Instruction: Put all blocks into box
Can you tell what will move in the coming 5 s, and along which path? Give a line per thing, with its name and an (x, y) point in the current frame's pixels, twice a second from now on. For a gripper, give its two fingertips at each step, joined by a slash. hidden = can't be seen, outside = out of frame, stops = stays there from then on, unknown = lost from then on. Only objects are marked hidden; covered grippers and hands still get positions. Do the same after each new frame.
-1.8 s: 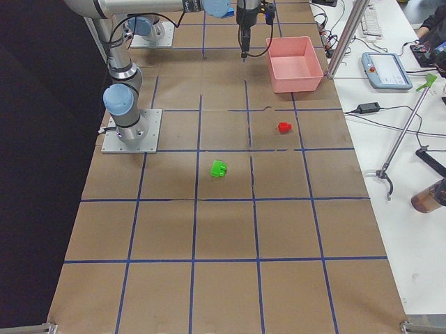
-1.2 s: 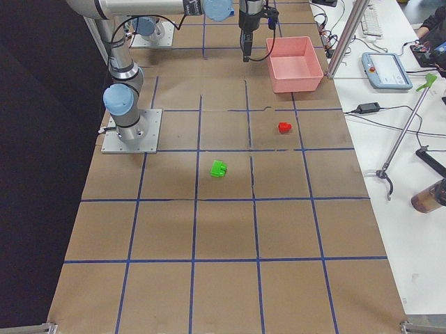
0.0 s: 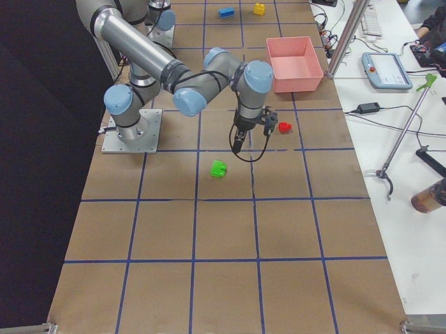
green block: (219, 168) (219, 168) (219, 168) (219, 168) (219, 168) (219, 168) (219, 168) (219, 168) (219, 168) (237, 142) (256, 116)
robot's left gripper: outside outside outside/(231, 5) (229, 4)/(233, 10) (228, 8)/(232, 14) (226, 10)/(231, 15) (227, 11)/(230, 16) (227, 12)/(230, 16) (234, 7)/(237, 11) (252, 5)/(257, 8) (273, 15)/(281, 17)
robot's right gripper: (241, 134)/(235, 153) (236, 144)/(230, 162) (232, 154)/(227, 171) (227, 157)/(223, 174) (226, 158)/(223, 175) (224, 159)/(222, 176) (220, 160)/(217, 176) (219, 163)/(217, 176) (221, 163)/(219, 176) (238, 157)/(237, 169) (262, 117)/(263, 130)

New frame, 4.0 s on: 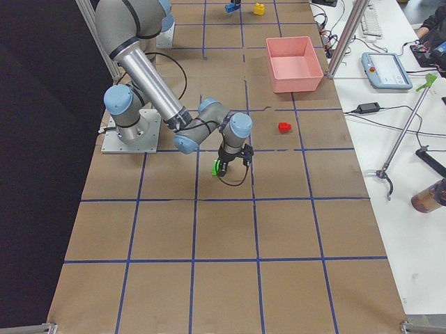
green block: (219, 168) (237, 142) (256, 116) (270, 96) (273, 88) (277, 80) (286, 65) (287, 66) (283, 73) stops
blue block: (232, 7) hidden hidden hidden hidden hidden (280, 63) (280, 63) (280, 63) hidden hidden
robot's left gripper: (234, 7)/(237, 11) (252, 5)/(257, 8) (273, 15)/(281, 17) (288, 36)/(298, 38) (285, 43)/(300, 45) (279, 29)/(290, 35) (267, 6)/(270, 14) outside/(256, 2) (262, 1)/(256, 7) (264, 6)/(257, 12) (263, 6)/(257, 12)
robot's right gripper: (221, 163)/(219, 176) (238, 157)/(237, 169) (262, 117)/(263, 130) (269, 89)/(272, 100) (273, 81)/(277, 92) (277, 76)/(281, 86) (289, 61)/(293, 70) (288, 57)/(291, 66) (288, 54)/(291, 65) (289, 43)/(292, 55) (301, 58)/(302, 72)

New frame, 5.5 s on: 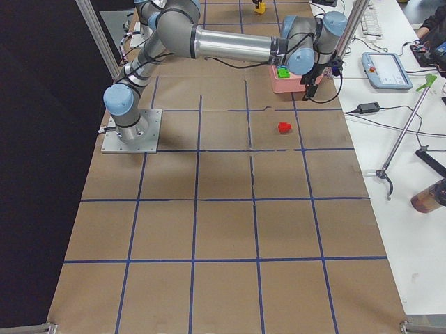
red block: (284, 127) (284, 127) (284, 127) (284, 127) (284, 127) (286, 122) (293, 106) (299, 90) (298, 77) (294, 65) hidden
yellow block: (259, 8) (267, 3) (278, 9) (292, 20) (294, 42) (292, 61) stops
robot's left gripper: (260, 7)/(258, 10) (265, 0)/(264, 3) (279, 6)/(279, 9) (292, 21)/(295, 22) (297, 33)/(303, 33) (293, 34)/(303, 34) (286, 27)/(295, 31) (270, 12)/(274, 19) outside/(254, 5) outside outside
robot's right gripper: (302, 84)/(305, 99) (299, 107)/(302, 122) (291, 118)/(293, 132) (287, 121)/(289, 134) (287, 123)/(288, 133) (287, 126)/(287, 131) (293, 121)/(294, 126) (305, 97)/(306, 102) (300, 65)/(300, 70) (298, 65)/(298, 70) (298, 64)/(297, 73)

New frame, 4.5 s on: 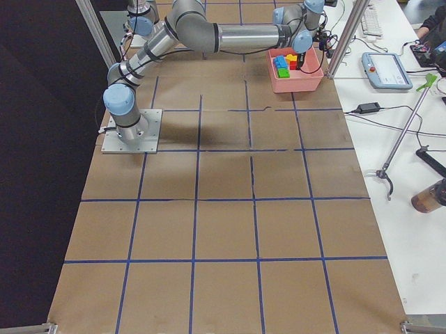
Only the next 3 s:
robot's right gripper: (298, 65)/(298, 70) (298, 64)/(297, 73) (294, 52)/(293, 64) (290, 49)/(292, 62) (270, 45)/(272, 59) (244, 42)/(244, 56) (240, 45)/(241, 59)

